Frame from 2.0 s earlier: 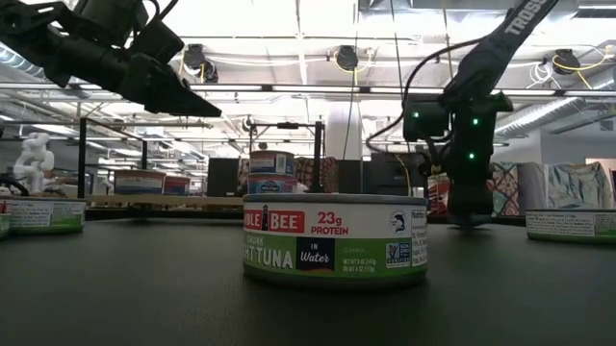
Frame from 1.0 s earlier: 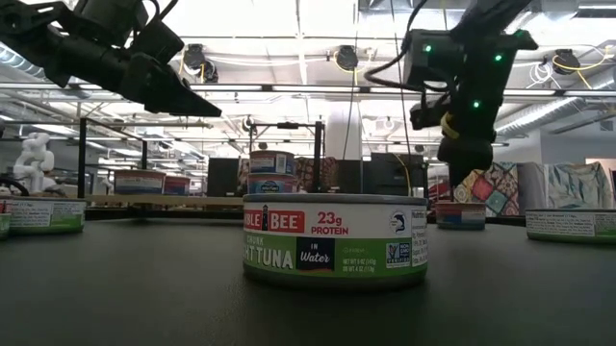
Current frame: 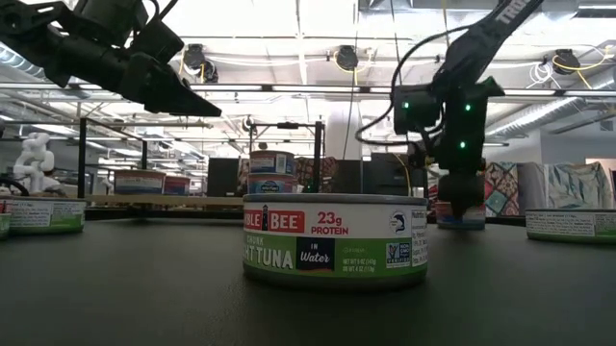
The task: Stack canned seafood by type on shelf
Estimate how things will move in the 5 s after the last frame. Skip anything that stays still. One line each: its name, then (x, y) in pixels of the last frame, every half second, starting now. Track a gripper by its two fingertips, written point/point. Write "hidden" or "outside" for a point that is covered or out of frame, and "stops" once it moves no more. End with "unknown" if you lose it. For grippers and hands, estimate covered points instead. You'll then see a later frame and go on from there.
red and blue seafood can: (461, 215) (460, 210) (458, 206) (459, 203) (463, 203) (464, 207) (461, 215) stops
right gripper: (458, 218)/(460, 211) (453, 207)/(456, 201) (449, 197)/(452, 191) (450, 190)/(453, 185) (460, 188)/(463, 183) (463, 187)/(465, 183) (454, 188)/(457, 185) (455, 203)/(457, 199) (457, 214)/(459, 209) (459, 218)/(461, 212) (457, 205)/(459, 199)

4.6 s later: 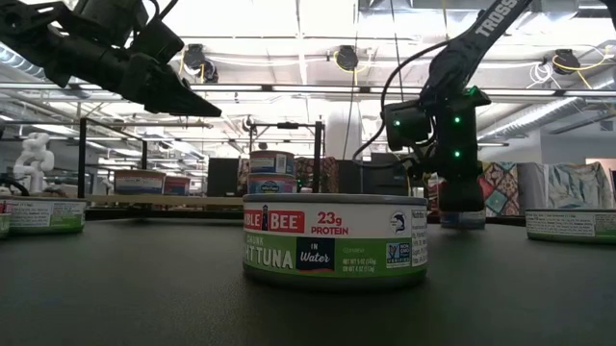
left gripper: (220, 113)/(218, 111) (220, 113)/(218, 111) (220, 113)/(218, 111) (222, 106)/(220, 104) (229, 98)/(227, 95) (251, 103)/(250, 100) (273, 108)/(272, 105) (298, 128)/(299, 124) (327, 170)/(331, 166) (349, 203)/(355, 199) (342, 202)/(347, 198)
right gripper: (459, 219)/(461, 212) (456, 202)/(458, 196) (453, 184)/(455, 180) (461, 181)/(464, 178) (469, 189)/(472, 186) (448, 196)/(452, 193) (426, 204)/(432, 200) (408, 208)/(414, 204) (395, 207)/(400, 203) (385, 204)/(389, 201) (387, 196)/(392, 193)

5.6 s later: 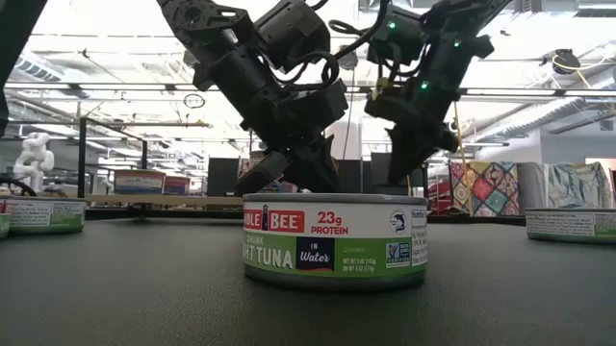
red and blue seafood can: hidden hidden (319, 138) (265, 137) (211, 135) (177, 139) (173, 153) (169, 166) stops
left gripper: (333, 202)/(339, 197) (327, 196)/(332, 191) (302, 124)/(306, 120) (255, 124)/(258, 120) (207, 123)/(211, 120) (178, 129)/(181, 126) (176, 144)/(179, 142) (174, 160)/(177, 158) (176, 161)/(179, 159) (190, 120)/(193, 118) outside
right gripper: (391, 185)/(396, 184) (432, 160)/(437, 159) (443, 174)/(448, 176) (436, 170)/(440, 172) (429, 165)/(433, 168) (424, 162)/(428, 165) (424, 162)/(428, 165) (424, 162)/(428, 165) (424, 162)/(428, 165) (423, 160)/(426, 163) outside

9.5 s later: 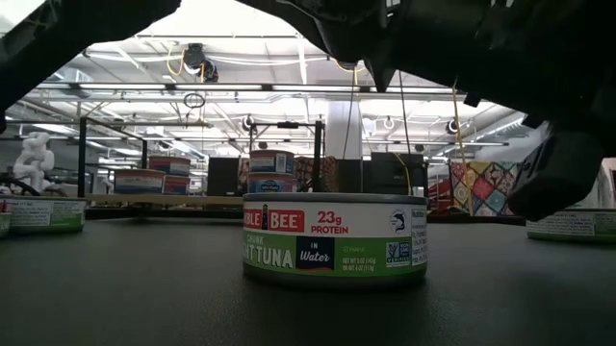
left gripper: outside outside outside outside outside outside outside outside outside (288, 152)/(294, 147) (236, 156)/(241, 153)

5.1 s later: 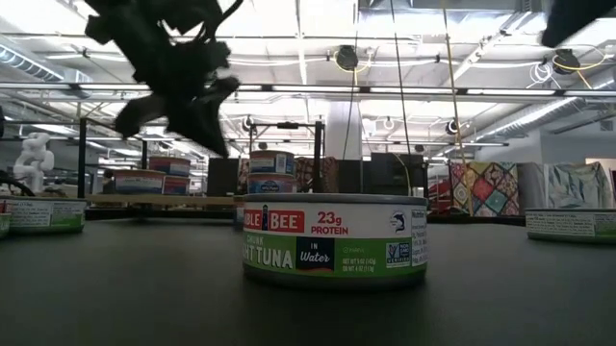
red and blue seafood can: (260, 212) (260, 212) (262, 212) (263, 212) (262, 211) (258, 194) (235, 153) (203, 130) (174, 132) (153, 143) (144, 151)
left gripper: (223, 158)/(228, 155) (237, 195)/(246, 187) (237, 208)/(252, 196) (238, 213)/(254, 200) (240, 204)/(250, 196) (238, 183)/(244, 178) (217, 144)/(222, 138) (187, 120)/(191, 115) (162, 123)/(167, 119) (144, 135)/(149, 131) (137, 141)/(142, 138)
right gripper: (543, 41)/(552, 46) (494, 42)/(505, 49) (490, 43)/(502, 50) (487, 43)/(499, 50) (486, 43)/(498, 49) (484, 41)/(497, 48) (483, 40)/(495, 47) stops

